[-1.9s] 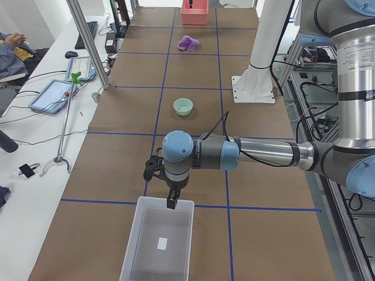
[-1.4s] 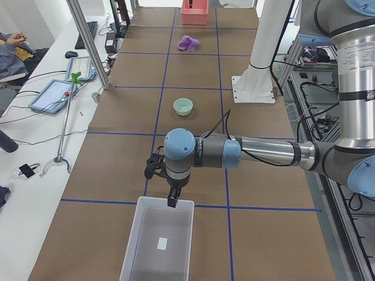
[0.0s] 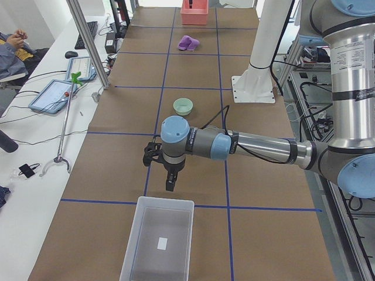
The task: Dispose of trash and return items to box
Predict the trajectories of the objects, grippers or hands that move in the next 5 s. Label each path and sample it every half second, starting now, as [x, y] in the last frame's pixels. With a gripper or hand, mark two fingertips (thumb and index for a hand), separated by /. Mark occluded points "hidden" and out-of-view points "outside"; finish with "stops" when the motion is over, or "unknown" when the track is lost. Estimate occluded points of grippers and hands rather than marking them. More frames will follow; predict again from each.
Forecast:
yellow cup: hidden hidden [180, 145] [180, 145] [180, 145] [180, 145] [176, 143] [170, 155] [161, 199] hidden hidden
robot's left gripper: [171, 191]/[177, 172] [173, 170]/[176, 153] [173, 153]/[174, 138] [174, 155]/[175, 141] [177, 156]/[177, 143] [177, 154]/[177, 149] [179, 145]/[179, 144] [165, 155]/[165, 155] [152, 205]/[153, 204] [160, 245]/[160, 244] [172, 269]/[172, 268]
robot's right gripper: [191, 9]/[191, 4] [191, 9]/[191, 4] [191, 9]/[191, 4] [191, 9]/[191, 4] [191, 9]/[191, 5] [191, 10]/[191, 5] [191, 10]/[191, 5] [191, 11]/[190, 6] [188, 17]/[188, 12] [187, 21]/[187, 16] [187, 22]/[187, 17]

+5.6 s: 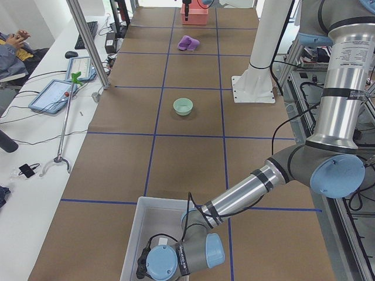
purple cloth: [188, 43] [188, 43] [188, 43] [188, 43] [188, 43] [188, 43] [188, 43] [188, 43] [185, 36] [184, 25] [183, 10]
hand on the left: [18, 37]/[24, 39] [19, 37]/[24, 39] [19, 37]/[25, 40] [19, 37]/[25, 40] [19, 37]/[25, 40] [19, 37]/[25, 40] [19, 37]/[24, 40] [19, 37]/[24, 40] [19, 37]/[24, 39] [21, 38]/[27, 41] [25, 40]/[30, 44]
robot's left gripper: [177, 274]/[177, 273] [171, 272]/[171, 271] [170, 273]/[170, 272] [158, 279]/[163, 255] [150, 233]/[153, 209] [160, 171]/[159, 153] [172, 144]/[169, 129] [178, 129]/[174, 116] [186, 118]/[181, 106] [189, 116]/[184, 105] [188, 117]/[184, 108]
robot's right gripper: [187, 22]/[187, 17] [187, 22]/[187, 17] [187, 22]/[187, 17] [187, 21]/[187, 17] [187, 23]/[188, 19] [187, 31]/[188, 27] [188, 40]/[189, 36] [189, 42]/[190, 39] [189, 37]/[189, 37] [184, 19]/[185, 18] [185, 4]/[185, 4]

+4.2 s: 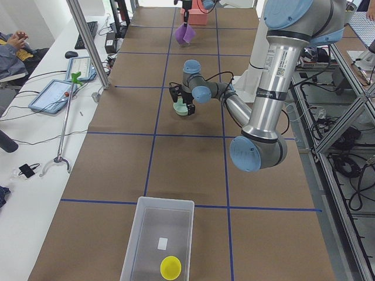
pale green bowl: [183, 107] [183, 107] [182, 105] [180, 100] [178, 95] [170, 104] [162, 114] hidden hidden hidden hidden
purple cloth: [185, 34] [184, 20] [185, 9] [190, 7] [195, 4] [197, 6] [198, 8] stops
hand on the left: [19, 37]/[25, 39] [23, 39]/[28, 42] [28, 42]/[33, 45] [35, 45]/[40, 48] [42, 49]/[47, 50] [43, 44]/[48, 46] [44, 38]/[48, 41] [45, 38]/[51, 40] [46, 37]/[53, 39] [46, 38]/[53, 40] [46, 40]/[52, 42]
hand on the right: [22, 32]/[26, 35] [25, 35]/[30, 38] [30, 38]/[35, 41] [37, 41]/[42, 44] [43, 43]/[49, 46] [46, 42]/[52, 45] stops
robot's left gripper: [189, 115]/[184, 104] [188, 116]/[184, 106] [188, 117]/[184, 109] [186, 113]/[186, 112] [184, 104]/[184, 104] [174, 102]/[173, 101] [163, 136]/[163, 136] [155, 194]/[155, 194] [164, 232]/[164, 231] [168, 246]/[168, 245] [167, 250]/[167, 249]
robot's right gripper: [187, 31]/[187, 30] [184, 13]/[184, 13] [186, 0]/outside outside outside outside [200, 1]/outside outside outside outside [188, 1]/outside

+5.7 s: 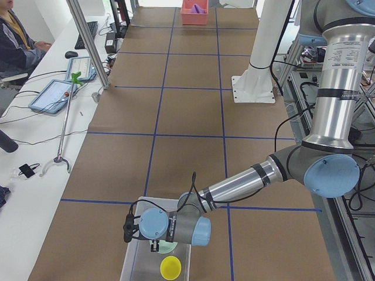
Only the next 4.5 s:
robot's left gripper: [156, 237]/[157, 223] [152, 204]/[154, 182] [163, 180]/[166, 161] [166, 185]/[172, 167] [173, 192]/[179, 173] [178, 195]/[183, 174] stops

